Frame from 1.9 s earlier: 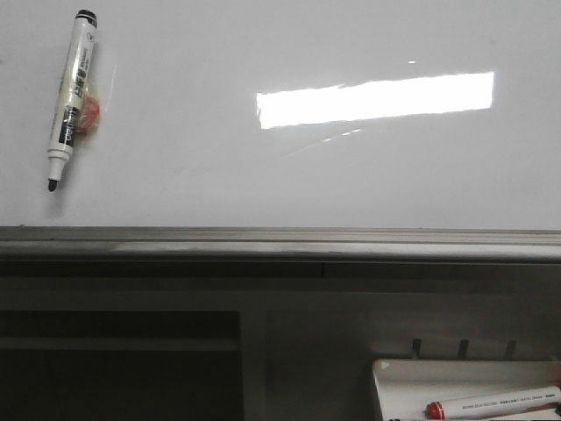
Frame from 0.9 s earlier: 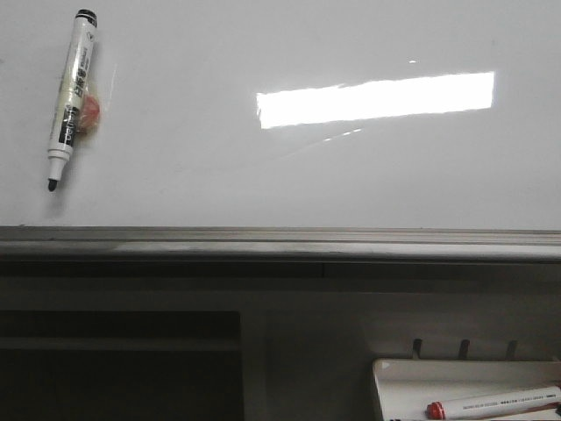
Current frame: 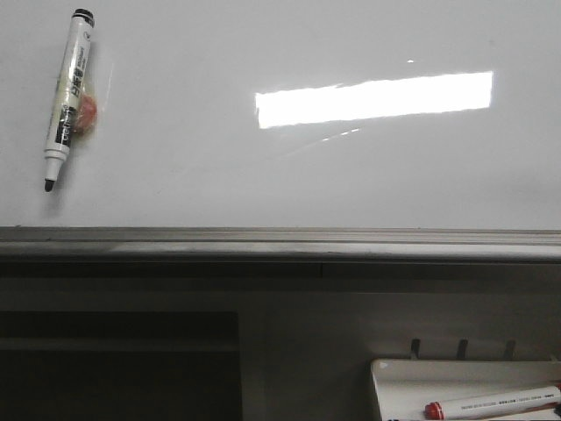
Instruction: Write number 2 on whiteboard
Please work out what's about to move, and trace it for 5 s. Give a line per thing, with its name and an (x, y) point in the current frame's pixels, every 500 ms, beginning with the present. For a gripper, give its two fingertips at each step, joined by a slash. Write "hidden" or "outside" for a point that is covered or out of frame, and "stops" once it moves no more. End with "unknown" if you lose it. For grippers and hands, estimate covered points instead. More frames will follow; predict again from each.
black whiteboard marker with taped red magnet: (71, 99) (71, 99) (71, 99) (72, 99) (77, 99) (90, 69) (107, 17) (144, 56) (146, 75) (145, 83) (144, 40)
left gripper: outside outside outside (26, 68)/(12, 136) (67, 93)/(76, 137) (81, 77)/(103, 118) (76, 34)/(105, 86) (76, 96)/(100, 155) (77, 105)/(99, 165) (76, 111)/(97, 171) outside
right gripper: outside outside outside outside outside outside outside (464, 73)/(458, 54) (229, 60)/(259, 50) (158, 47)/(193, 42) outside

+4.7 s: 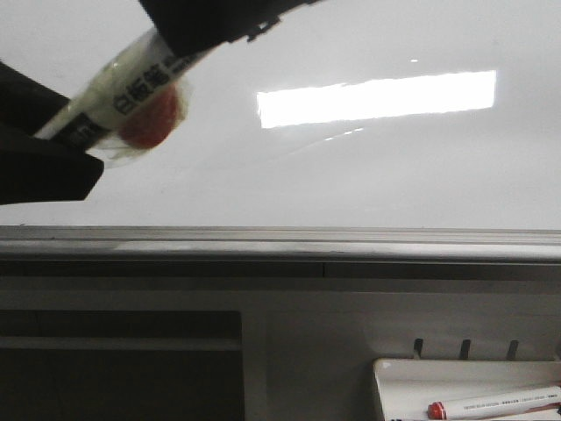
black whiteboard marker with taped red magnet: (145, 84) (143, 9) (206, 10) (235, 39) (240, 86) (245, 134) (227, 116) (208, 98) (175, 88) (152, 77) (146, 62)
left gripper: (75, 114)/(96, 174) outside outside outside outside outside outside (10, 31)/(26, 110) (57, 50)/(71, 125) (85, 71)/(96, 129) (83, 73)/(95, 120)
right gripper: (171, 42)/(202, 37) outside outside outside outside (256, 75)/(261, 133) (243, 72)/(256, 111) (230, 69)/(251, 89) (196, 61)/(227, 79) (170, 48)/(206, 69) (156, 32)/(207, 52)

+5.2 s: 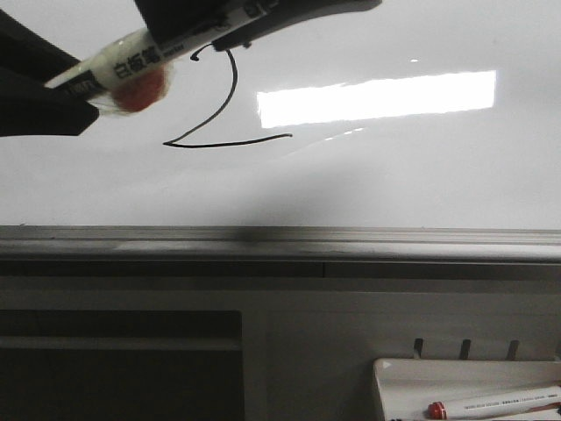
black whiteboard marker with taped red magnet: (146, 56) (73, 63) (65, 107) (82, 112) (83, 95) stops
left gripper: (81, 70)/(94, 116) (35, 67)/(61, 121) (52, 76)/(71, 151) (91, 74)/(95, 155) (113, 62)/(106, 143) (115, 65)/(106, 143) (116, 64)/(111, 139) outside outside outside outside

